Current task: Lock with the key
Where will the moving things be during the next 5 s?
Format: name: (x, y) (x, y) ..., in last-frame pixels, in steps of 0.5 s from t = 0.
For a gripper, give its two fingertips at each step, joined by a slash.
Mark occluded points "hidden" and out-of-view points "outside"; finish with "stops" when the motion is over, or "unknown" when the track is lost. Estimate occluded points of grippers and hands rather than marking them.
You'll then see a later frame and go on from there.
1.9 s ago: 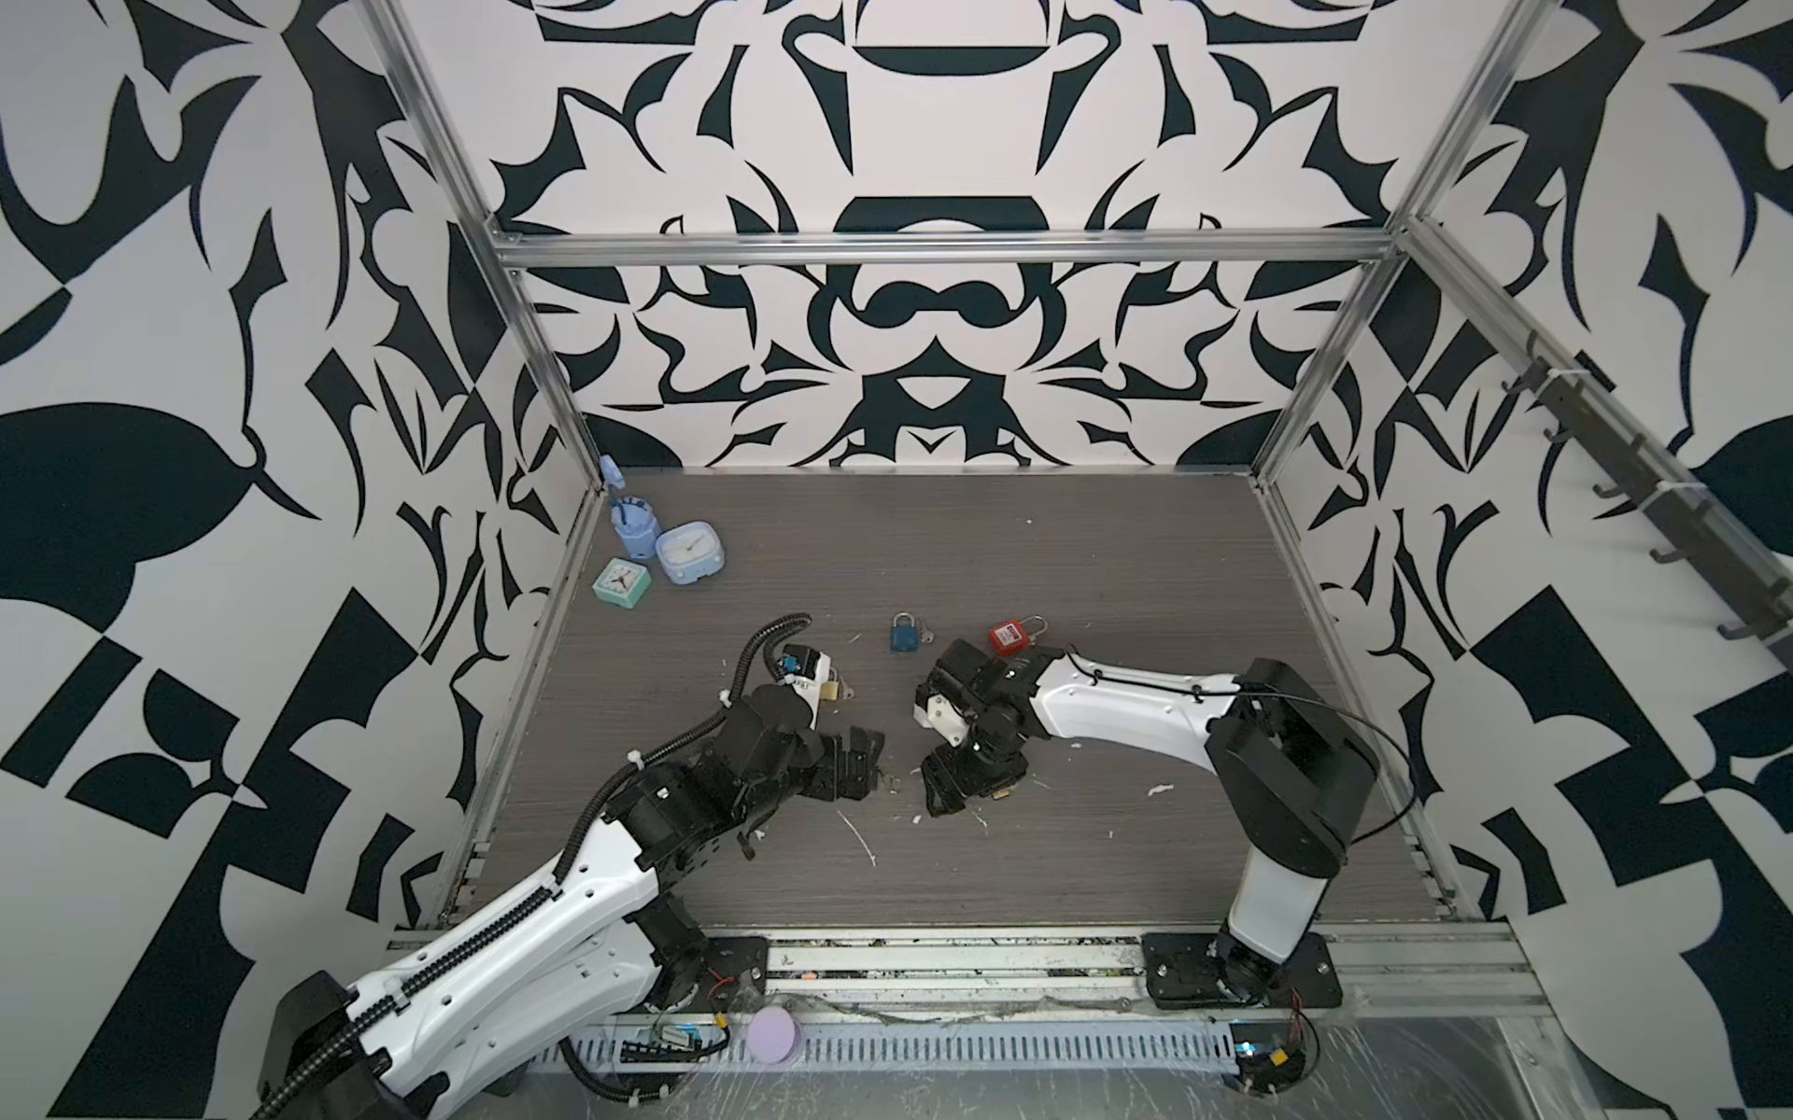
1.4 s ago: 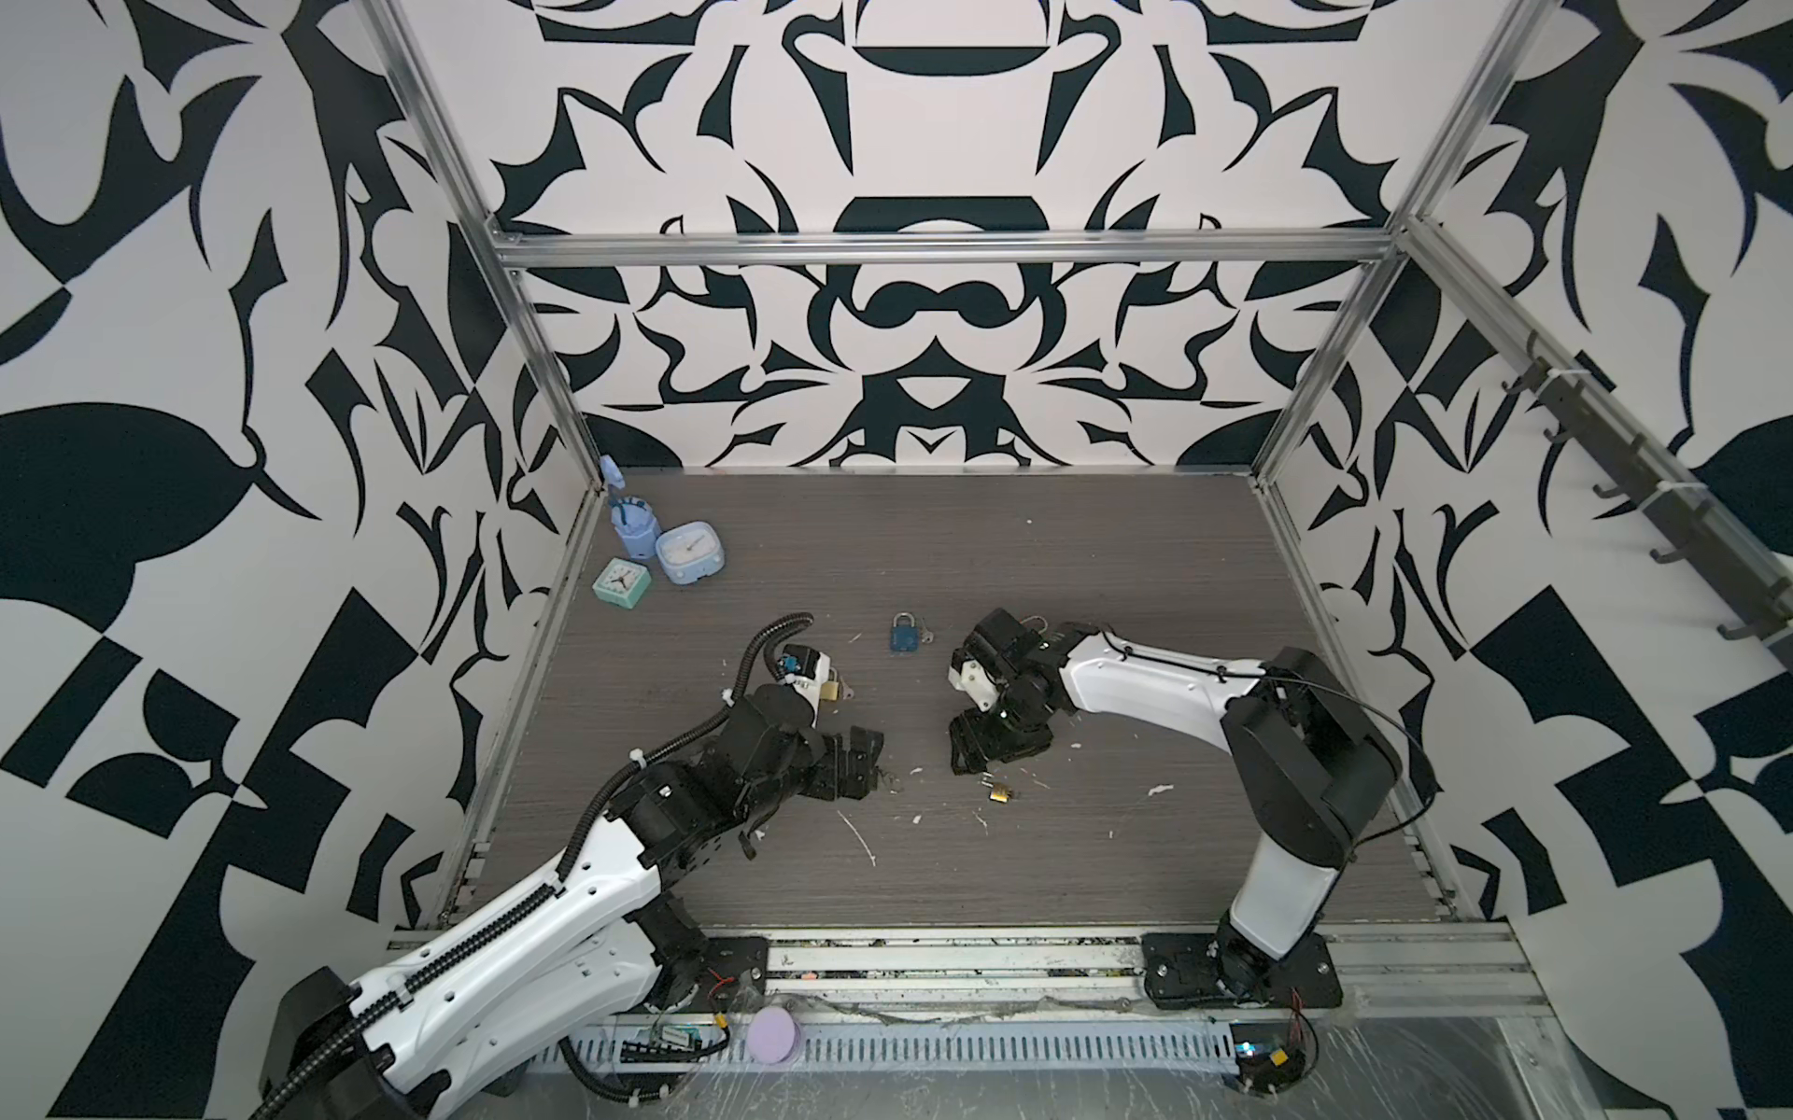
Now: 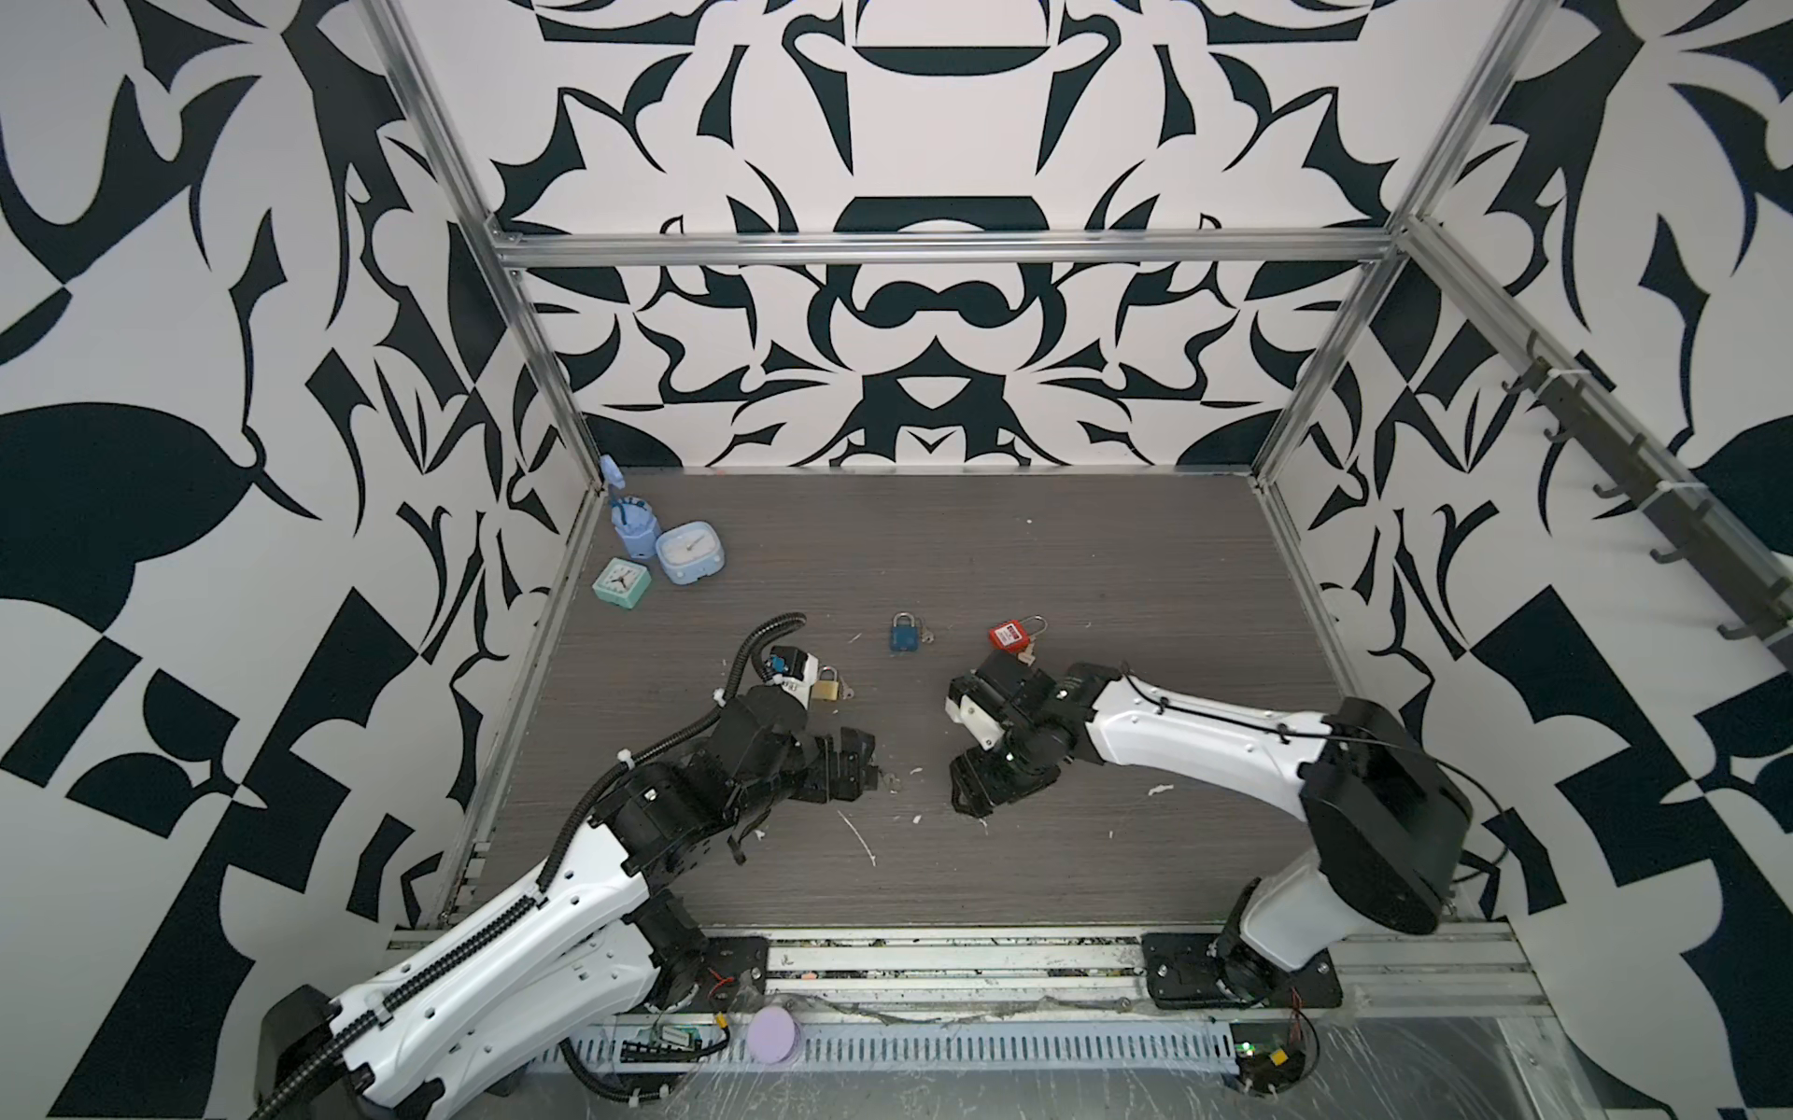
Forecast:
robot's left gripper: (799, 734)/(873, 743) (897, 762)/(964, 811) (937, 778)/(989, 817) (952, 778)/(989, 801) (953, 789)/(980, 805) (954, 792)/(980, 807) (956, 782)/(978, 794) (959, 782)/(974, 791) (978, 690)/(991, 700) (985, 695)/(992, 711) (994, 696)/(999, 714)
robot's right gripper: (958, 802)/(1000, 784) (1055, 731)/(1125, 737) (1126, 726)/(1205, 743) (1139, 724)/(1217, 744) (1139, 720)/(1217, 741) (1136, 716)/(1213, 737) (1138, 715)/(1216, 736) (1138, 713)/(1214, 734) (1093, 684)/(1152, 695) (1055, 685)/(1075, 680) (1017, 727)/(1036, 716)

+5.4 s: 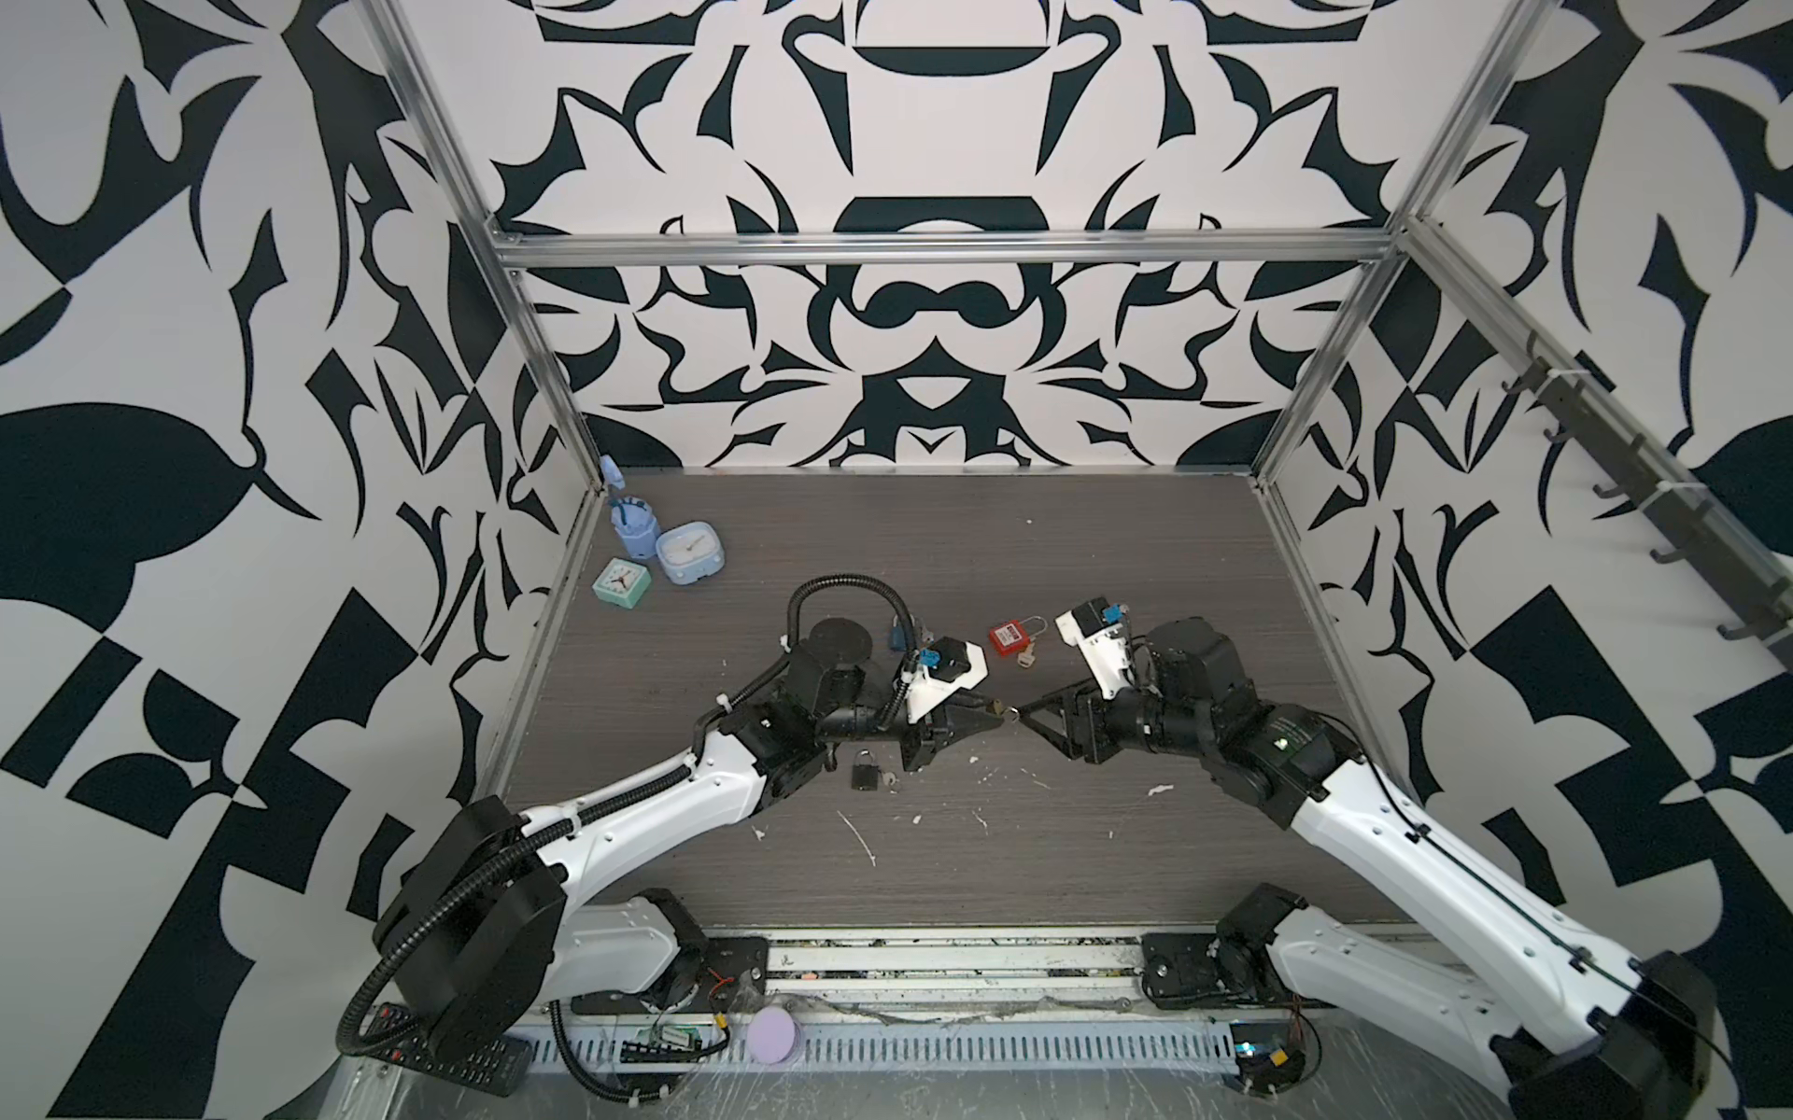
robot's right gripper: (1020, 713)/(1042, 702) (1027, 728)/(1047, 714) (1019, 721)/(1037, 708) (1015, 704)/(1035, 693) (1026, 686)/(1048, 677) (1012, 700)/(1030, 696) (1004, 704)/(1017, 701) (1003, 701)/(1012, 699) (1001, 699)/(1006, 697) stops

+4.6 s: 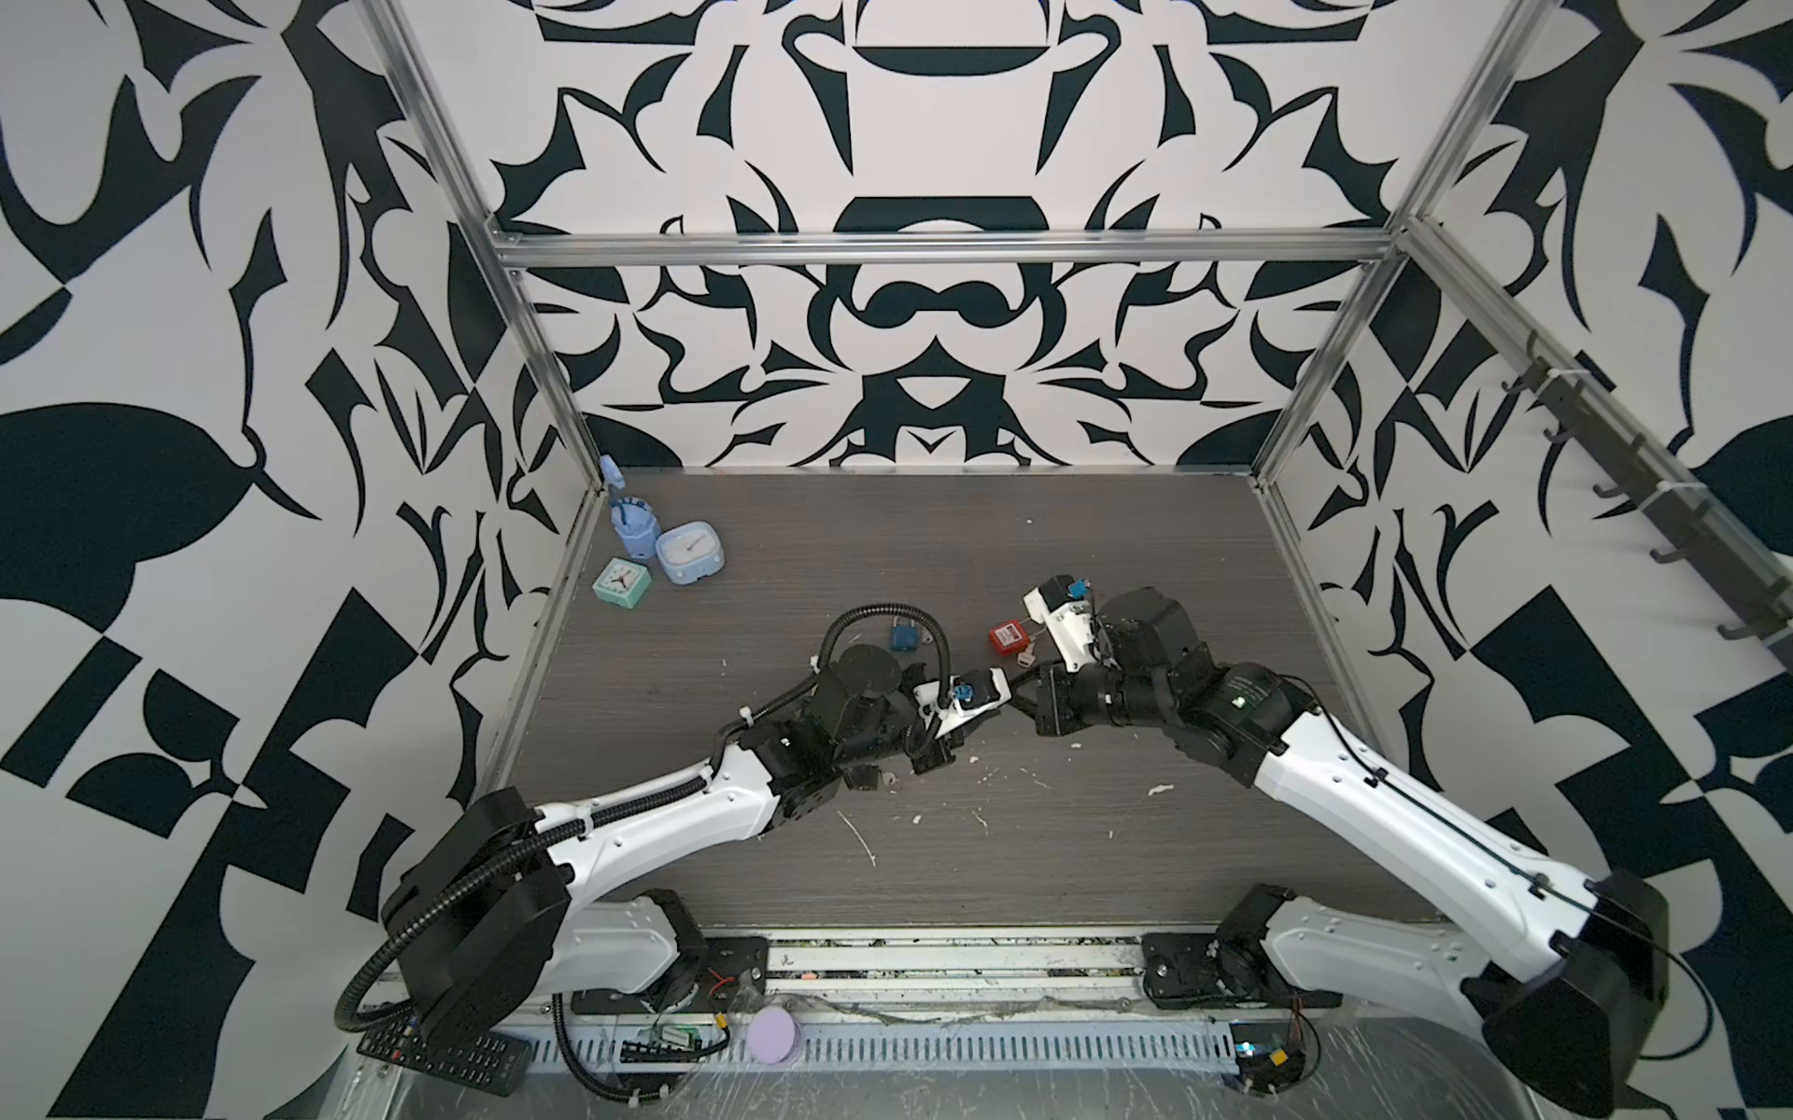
robot's left gripper: (988, 689)/(994, 707) (986, 682)/(993, 700) (990, 683)/(996, 701) (989, 667)/(997, 685) (986, 667)/(993, 684) (978, 670)/(985, 686) (961, 663)/(968, 679) (950, 652)/(958, 668) (947, 682)/(953, 700) (950, 692)/(953, 710) (943, 710)/(941, 728)
robot's right gripper: (1001, 693)/(1001, 693) (997, 686)/(997, 686) (996, 688)/(997, 687) (992, 672)/(992, 672) (990, 672)/(990, 672) (981, 679)/(981, 678) (965, 673)/(966, 673) (955, 664)/(956, 664) (962, 687)/(962, 687) (986, 719)/(996, 715) (971, 714)/(992, 712)

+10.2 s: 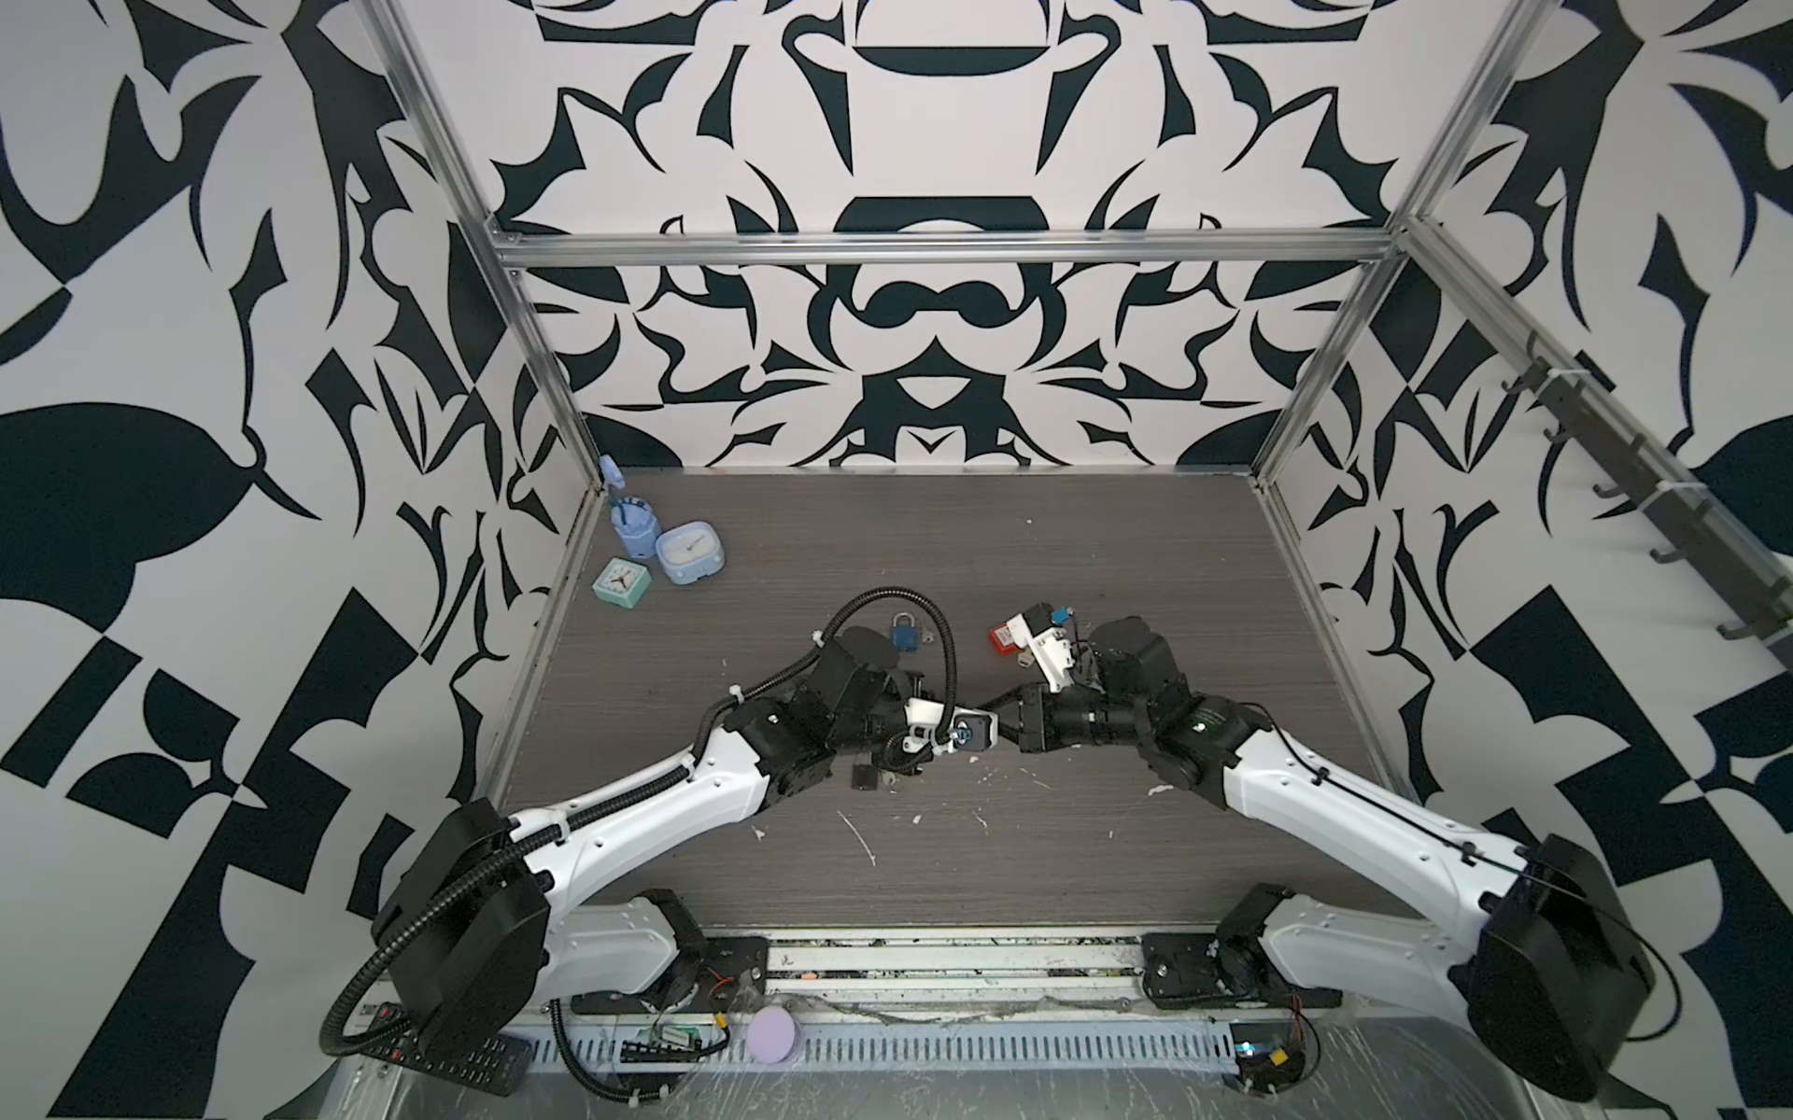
robot's left gripper: (961, 704)/(960, 722) (958, 706)/(957, 724) (955, 706)/(955, 723) (954, 708)/(954, 726) (956, 715)/(956, 732) (955, 712)/(955, 729) (957, 708)/(957, 725) (979, 697)/(980, 714) (997, 686)/(1000, 703) (996, 628)/(1007, 643) (947, 591)/(960, 589)
robot's right gripper: (974, 717)/(974, 717) (965, 715)/(966, 715) (961, 715)/(961, 715) (958, 717)/(958, 717) (957, 722)/(957, 722) (955, 720)/(956, 720) (956, 715)/(957, 715) (980, 703)/(982, 703) (1006, 689)/(1027, 685) (1055, 673)/(1082, 660) (1032, 675)/(1056, 663)

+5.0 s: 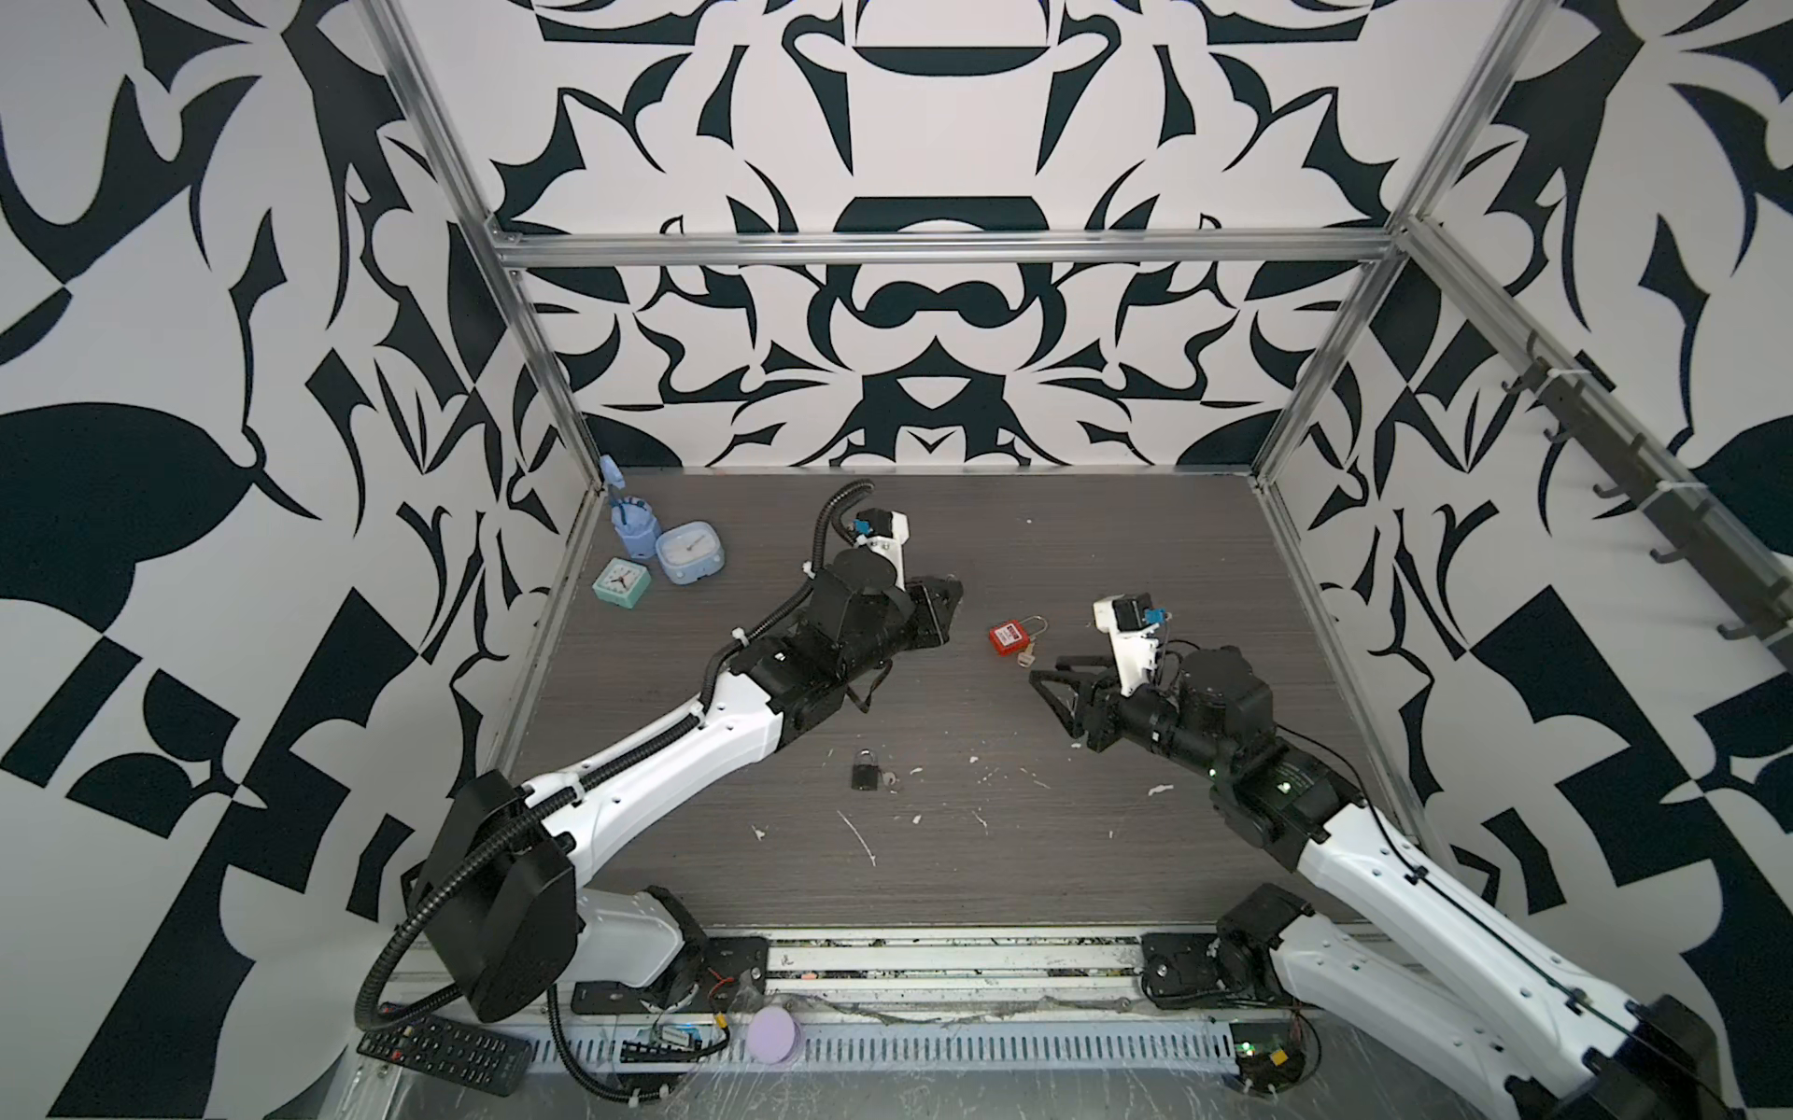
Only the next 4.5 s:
robot's left gripper: (947, 591)/(960, 589) (944, 641)/(953, 631) (938, 647)/(947, 636) stops
robot's right gripper: (1032, 675)/(1056, 663) (988, 664)/(1007, 654) (961, 661)/(978, 654) (950, 658)/(963, 654) (943, 654)/(952, 651) stops

